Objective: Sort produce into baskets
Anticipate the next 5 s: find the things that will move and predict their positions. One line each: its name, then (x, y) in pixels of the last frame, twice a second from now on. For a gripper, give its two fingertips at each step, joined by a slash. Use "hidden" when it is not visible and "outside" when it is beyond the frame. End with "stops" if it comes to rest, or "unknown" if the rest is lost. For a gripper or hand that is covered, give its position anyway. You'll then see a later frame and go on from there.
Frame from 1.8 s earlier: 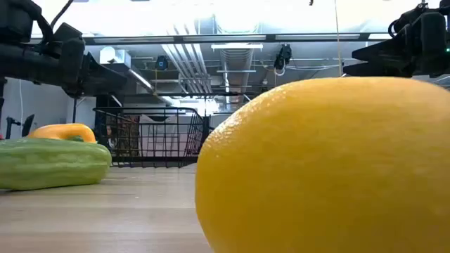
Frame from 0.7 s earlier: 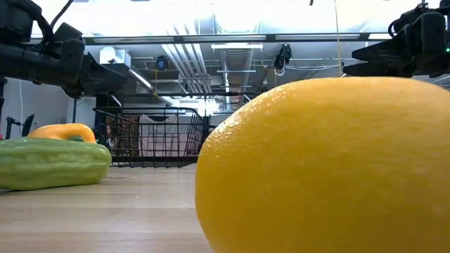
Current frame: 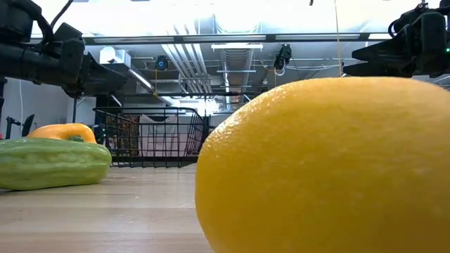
robot's left gripper: (124, 87)/(127, 82) (124, 87)/(127, 82) (124, 87)/(127, 81) (128, 64)/(124, 40) (106, 65)/(103, 49) (82, 97)/(67, 92) (76, 114)/(57, 113) (71, 113)/(45, 109) (98, 109)/(73, 106) (74, 126)/(29, 123) (74, 147)/(27, 155)
robot's right gripper: (352, 63)/(344, 74) (352, 63)/(344, 74) (352, 60)/(344, 73) (353, 45)/(345, 71) (351, 47)/(344, 71) (351, 48)/(344, 71) (352, 47)/(344, 71) (353, 45)/(344, 70) (353, 45)/(344, 70) (353, 45)/(344, 70) (354, 51)/(345, 75)

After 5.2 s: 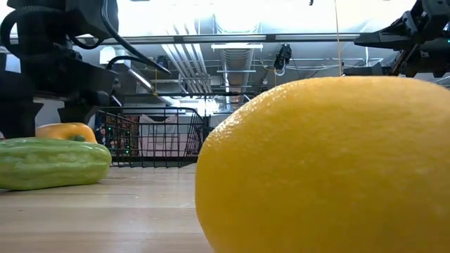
yellow bell pepper: (63, 147) (99, 84) (139, 50) (160, 78) (162, 109) (162, 117) (159, 127) (158, 131) (157, 133) (156, 133) (155, 140)
robot's left gripper: (73, 153)/(30, 162) (86, 111)/(54, 106) (159, 42)/(148, 39) (162, 87)/(157, 87) (163, 115)/(156, 115) (164, 119)/(158, 119) (159, 132)/(153, 133) (157, 135)/(150, 136) stops

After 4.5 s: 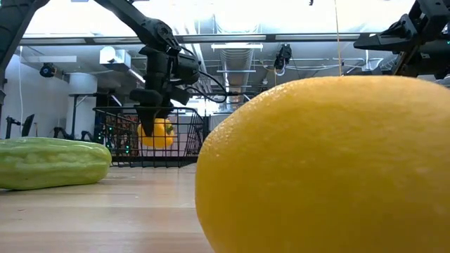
yellow bell pepper: (156, 133) (155, 140) (154, 147) stops
robot's left gripper: (157, 136)/(149, 137) (157, 136)/(149, 135) (182, 88)/(179, 77) (191, 42)/(189, 26) (191, 20)/outside (188, 8)/outside stops
robot's right gripper: (353, 55)/(346, 79) (353, 55)/(346, 79) (345, 54)/(340, 75) (353, 65)/(342, 79) (345, 93)/(338, 92) (347, 99)/(343, 104) (340, 126)/(336, 123) (334, 131)/(332, 129) (327, 142)/(326, 139) (330, 124)/(326, 124) (321, 58)/(316, 72)

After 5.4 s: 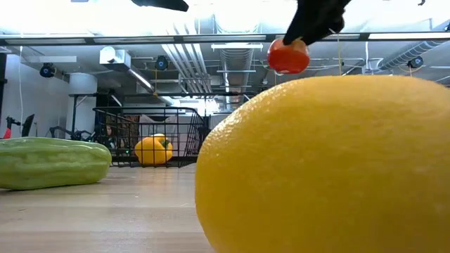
robot's right gripper: (285, 43)/(296, 48) (290, 90)/(306, 90) (282, 111)/(296, 110) (285, 122)/(299, 120) (279, 121)/(294, 120) (280, 120)/(297, 120) (279, 121)/(298, 122) (276, 129)/(293, 128) stops

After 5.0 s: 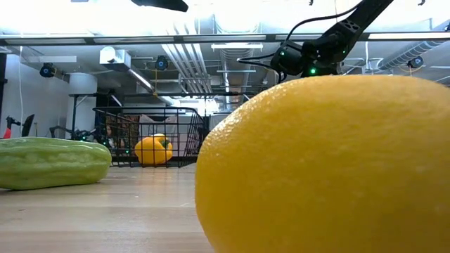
robot's left gripper: (188, 8)/outside (188, 8)/outside (188, 8)/outside (188, 8)/outside (188, 8)/outside (188, 8)/outside (189, 8)/outside (215, 46)/(214, 38) (254, 96)/(270, 91) (253, 128)/(275, 122) (259, 142)/(281, 138)
robot's right gripper: (278, 131)/(294, 128) (278, 131)/(294, 128) (280, 133)/(296, 130) (281, 134)/(296, 130) (281, 134)/(296, 130) (278, 131)/(296, 126) (275, 68)/(289, 78) (303, 10)/(300, 35) (323, 3)/(312, 36) outside/(319, 31) outside/(320, 33)

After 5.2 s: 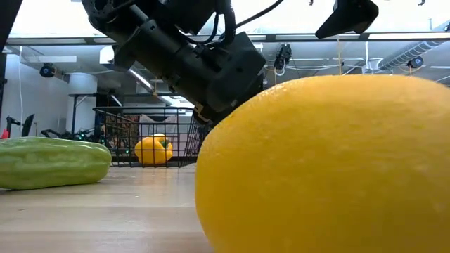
robot's left gripper: (259, 143)/(281, 140) (263, 140)/(279, 137) (265, 131)/(278, 127) (270, 107)/(281, 97) (262, 123)/(281, 109) (274, 112)/(283, 102) (272, 112)/(273, 115) (274, 121)/(280, 130) (281, 139)/(288, 152) (282, 141)/(290, 152) (267, 84)/(255, 94)
robot's right gripper: outside/(320, 33) outside/(320, 34) outside/(320, 34) (336, 0)/(321, 35) outside/(321, 35) (336, 1)/(321, 36) (339, 14)/(325, 46) stops

